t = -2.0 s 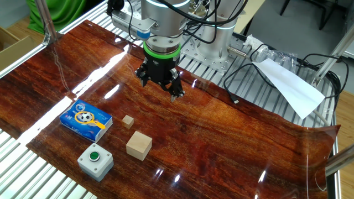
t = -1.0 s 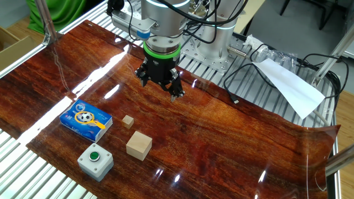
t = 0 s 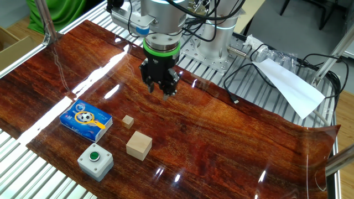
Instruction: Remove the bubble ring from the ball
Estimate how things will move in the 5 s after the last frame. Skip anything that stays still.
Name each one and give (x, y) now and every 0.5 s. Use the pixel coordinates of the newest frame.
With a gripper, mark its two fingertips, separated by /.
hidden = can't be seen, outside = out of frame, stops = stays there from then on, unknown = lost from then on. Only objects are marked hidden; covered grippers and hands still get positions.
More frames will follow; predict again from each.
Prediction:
gripper: (167, 99)/(151, 91) (160, 96)/(158, 95) (158, 96)/(158, 96) (155, 96)/(155, 96) (148, 99)/(148, 99) (144, 103)/(144, 103) (141, 108)/(141, 108) (131, 111)/(131, 111) (123, 115)/(123, 115) (113, 118)/(113, 118) (110, 120)/(110, 120)

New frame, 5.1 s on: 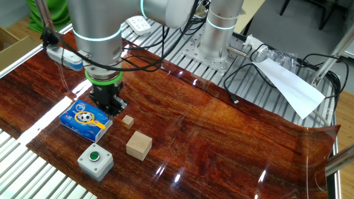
gripper: (111, 118)/(111, 118) (110, 119)/(110, 119) (109, 119)/(109, 119) (112, 115)/(112, 115) (110, 122)/(110, 122) (111, 121)/(111, 121) (112, 120)/(112, 120) (112, 120)/(112, 120) (111, 121)/(111, 121) (112, 120)/(112, 120) (106, 125)/(106, 125)

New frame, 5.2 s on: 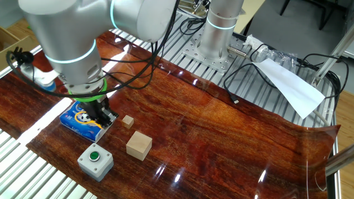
gripper: (105, 127)/(105, 127) (103, 125)/(103, 125) (103, 125)/(103, 125) (102, 125)/(102, 125) (102, 128)/(102, 123) (101, 128)/(103, 123) (100, 128)/(103, 123) (100, 127)/(103, 123) (99, 129)/(102, 124) (99, 130)/(102, 126) (97, 132)/(103, 124)

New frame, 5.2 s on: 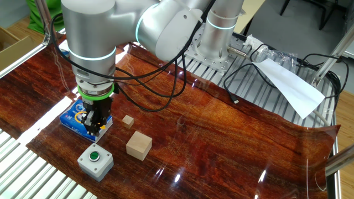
gripper: (97, 133)/(103, 124) (97, 133)/(103, 124) (100, 129)/(101, 127) (100, 128)/(100, 128) (100, 129)/(100, 129) (100, 129)/(100, 129) (100, 129)/(100, 129) (100, 128)/(100, 128) (98, 130)/(98, 130) stops

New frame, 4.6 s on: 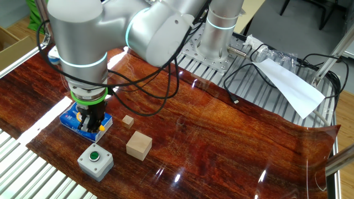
gripper: (96, 130)/(96, 130) (97, 129)/(97, 129) (96, 127)/(96, 127) (94, 128)/(94, 128) (94, 128)/(94, 128) (94, 128)/(94, 128) (94, 129)/(94, 129) (94, 128)/(94, 128) (94, 128)/(94, 128) (94, 128)/(94, 128) (98, 124)/(98, 124)

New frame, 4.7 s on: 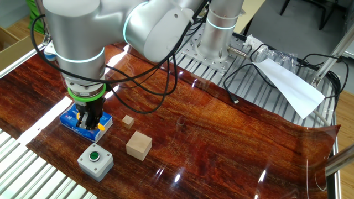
gripper: (94, 128)/(94, 128) (99, 122)/(99, 122) (97, 123)/(99, 119) (97, 123)/(99, 119) (97, 124)/(100, 119) stops

